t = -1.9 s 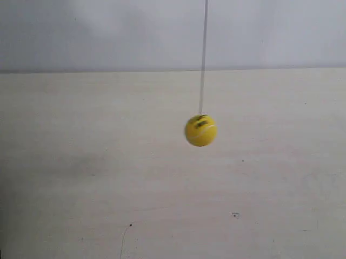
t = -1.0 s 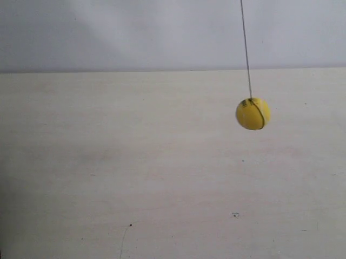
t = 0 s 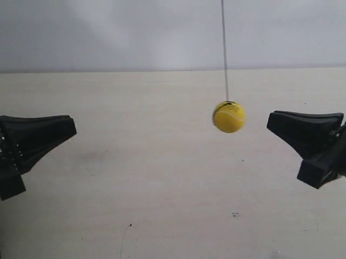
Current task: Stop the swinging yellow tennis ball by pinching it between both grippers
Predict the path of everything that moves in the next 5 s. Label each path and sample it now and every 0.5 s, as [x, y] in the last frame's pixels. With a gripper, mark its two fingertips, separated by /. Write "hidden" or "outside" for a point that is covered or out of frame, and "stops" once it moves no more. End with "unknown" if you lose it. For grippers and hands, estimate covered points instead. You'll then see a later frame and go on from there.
yellow tennis ball: [229, 117] [212, 128] [139, 102] [250, 111] [202, 119] [169, 125] [175, 124] [192, 125] [199, 124] [180, 127] [197, 120]
robot's left gripper: [67, 121]/[69, 122] [130, 138]/[132, 140] [146, 130]/[147, 132] [144, 127]/[145, 128] [140, 127]/[141, 129] [138, 129]/[140, 131] [147, 133]/[148, 135] stops
robot's right gripper: [271, 118]/[271, 118] [264, 121]/[264, 121] [208, 125]/[208, 125] [209, 125]/[209, 125] [211, 128]/[211, 128] [198, 135]/[198, 135] [191, 137]/[191, 137] [189, 136]/[189, 136] [192, 139]/[192, 139] [192, 139]/[192, 139] [209, 133]/[209, 133]

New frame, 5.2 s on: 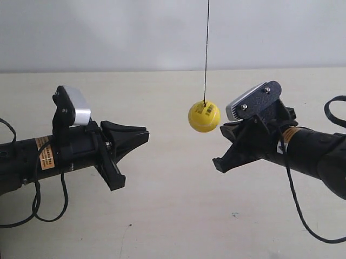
yellow tennis ball: [204, 117] [185, 141] [171, 161] [169, 164] [170, 163] [176, 152] [200, 137] [206, 134] [190, 144] [175, 162] [171, 164]
robot's left gripper: [147, 133]/[148, 134] [146, 133]/[148, 135] [148, 137]/[149, 139] [152, 148]/[153, 150] [152, 150]/[153, 152] [153, 153]/[154, 155] [153, 155]/[154, 157] [153, 155]/[154, 157] [153, 155]/[154, 157] [155, 163]/[156, 165] [153, 161]/[154, 163]
robot's right gripper: [225, 131]/[225, 131] [195, 140]/[195, 140] [185, 144]/[185, 144] [183, 148]/[183, 148] [186, 151]/[186, 151] [193, 148]/[193, 148] [191, 153]/[191, 153] [199, 153]/[199, 153] [200, 153]/[200, 153] [195, 156]/[195, 156] [190, 160]/[190, 160]

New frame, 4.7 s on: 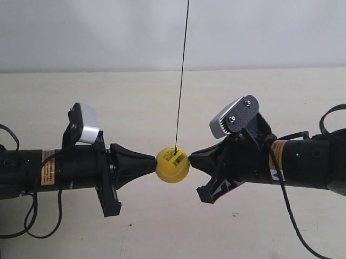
yellow tennis ball: [172, 165] [171, 164] [170, 163] [175, 160] [192, 157] [202, 155] [188, 162] [181, 174] [192, 161] [185, 166] [184, 177]
robot's left gripper: [155, 163]/[156, 165] [153, 161]/[154, 163] [153, 160]/[154, 162] [155, 158]/[156, 160] [155, 158]/[156, 160] [155, 159]/[156, 161] [155, 159]/[156, 161] [156, 160]/[156, 162] [156, 163]/[157, 165] [156, 163]/[157, 165] [170, 174]/[171, 176]
robot's right gripper: [191, 161]/[191, 161] [190, 160]/[190, 160] [189, 160]/[189, 160] [183, 159]/[183, 159] [183, 159]/[183, 159] [188, 156]/[188, 156] [189, 151]/[189, 151] [192, 167]/[192, 167] [189, 170]/[189, 170] [206, 164]/[206, 164] [200, 163]/[200, 163]

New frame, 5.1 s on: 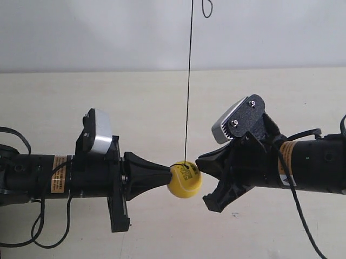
yellow tennis ball: [184, 179] [183, 178] [182, 177] [181, 175] [182, 171] [185, 168] [185, 169] [185, 171] [184, 172] [184, 174] [183, 177]
robot's left gripper: [170, 174]/[171, 176] [168, 177]/[169, 179] [167, 179]/[168, 181] [168, 178]/[168, 181] [168, 178]/[168, 181] [168, 178]/[168, 181] [168, 176]/[168, 178] [149, 157]/[150, 159] [92, 116]/[94, 118] outside outside
robot's right gripper: [200, 164]/[200, 164] [200, 164]/[200, 164] [199, 166]/[199, 166] [198, 166]/[198, 166] [198, 166]/[198, 166] [198, 166]/[198, 166] [204, 155]/[204, 155] [216, 135]/[216, 135] [255, 103]/[255, 103] outside outside

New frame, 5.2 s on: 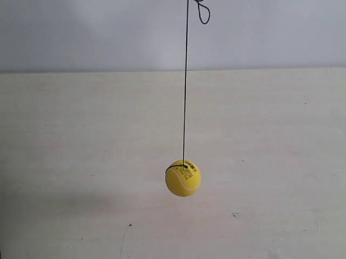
yellow tennis ball: [183, 178] [186, 182] [187, 185] [186, 187] [185, 188] [184, 190] [179, 193] [185, 194] stops

